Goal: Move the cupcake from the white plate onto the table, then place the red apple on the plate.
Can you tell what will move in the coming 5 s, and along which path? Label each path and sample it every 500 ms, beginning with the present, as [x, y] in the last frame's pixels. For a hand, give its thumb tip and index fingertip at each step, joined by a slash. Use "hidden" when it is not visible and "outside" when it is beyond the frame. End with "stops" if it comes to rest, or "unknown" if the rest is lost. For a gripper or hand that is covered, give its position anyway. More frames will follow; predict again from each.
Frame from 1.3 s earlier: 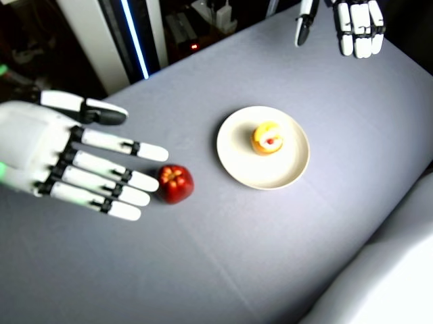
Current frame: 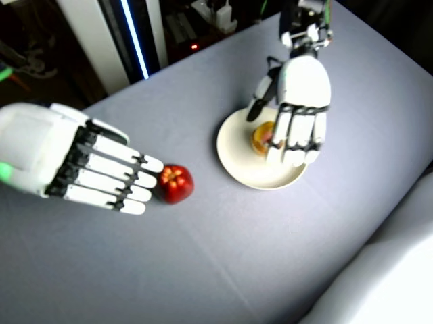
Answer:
yellow frosted cupcake: [267, 138] [284, 117] [301, 96] [318, 74] [315, 76] [316, 81] stops
left robot hand: [128, 142]/[162, 167] [129, 141]/[165, 166] [131, 140]/[167, 165] [132, 139]/[170, 164] [131, 140]/[169, 163] [132, 137]/[173, 161] [142, 139]/[197, 162] [156, 156]/[210, 176] [179, 155]/[221, 168] [207, 139]/[247, 145] [231, 125]/[282, 127]
right robot hand: [250, 120]/[272, 164] [269, 104]/[287, 142] [289, 87]/[303, 120] [309, 71]/[318, 98] [304, 78]/[314, 95] [296, 75]/[321, 99] [291, 65]/[331, 82] [290, 56]/[337, 67] [288, 54]/[337, 65] [286, 53]/[336, 65] [284, 52]/[335, 63]

